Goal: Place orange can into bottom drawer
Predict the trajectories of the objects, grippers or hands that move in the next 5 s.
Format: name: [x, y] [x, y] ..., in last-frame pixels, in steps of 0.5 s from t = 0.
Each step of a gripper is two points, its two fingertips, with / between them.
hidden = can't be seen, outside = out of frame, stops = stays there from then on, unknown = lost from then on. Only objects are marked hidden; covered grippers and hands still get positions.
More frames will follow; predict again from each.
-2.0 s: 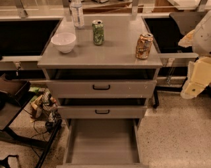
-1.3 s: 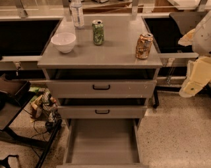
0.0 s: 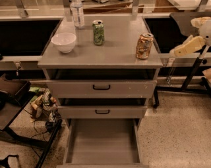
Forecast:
robot gripper: [171, 53]/[192, 22] [170, 52]/[191, 21] [163, 50]/[183, 22] [154, 47]/[174, 24] [148, 46]/[168, 27] [142, 46]/[161, 28] [137, 47]/[153, 28] [136, 47]/[146, 33] [137, 43]/[142, 36] [137, 42]/[142, 34] [137, 41]/[142, 31]

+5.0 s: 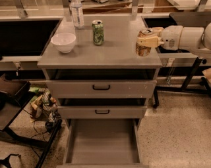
orange can: [145, 42] [149, 47] [153, 65] [147, 84] [145, 90] [135, 101] [123, 119] [119, 127] [117, 129] [117, 129] [116, 131]
robot gripper: [137, 41]/[142, 31] [141, 46]/[148, 35] [143, 65]/[152, 52] [137, 84]/[147, 71] [136, 90]/[146, 78] [126, 101]/[135, 89] [114, 119]/[122, 109] [111, 127]/[118, 117] [110, 128]/[116, 120] [110, 129]/[116, 120] [110, 131]/[116, 122]

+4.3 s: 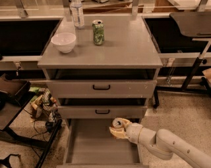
orange can: [117, 129] [117, 130] [116, 131] [114, 133] [108, 136] [105, 139] [105, 141] [105, 141] [104, 142] [104, 143] [104, 144]
robot gripper: [110, 128]/[116, 120] [110, 130]/[116, 122] [110, 132]/[115, 124] [108, 134]/[113, 126] [103, 137]/[107, 129] [100, 141]/[104, 132] [99, 143]/[103, 135] [99, 143]/[103, 135] [99, 144]/[103, 135] [99, 146]/[103, 133] [100, 153]/[107, 129]

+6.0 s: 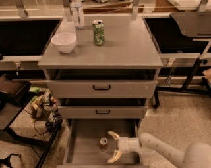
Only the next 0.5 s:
robot gripper: [108, 162]/[108, 133] [119, 162]/[121, 131]

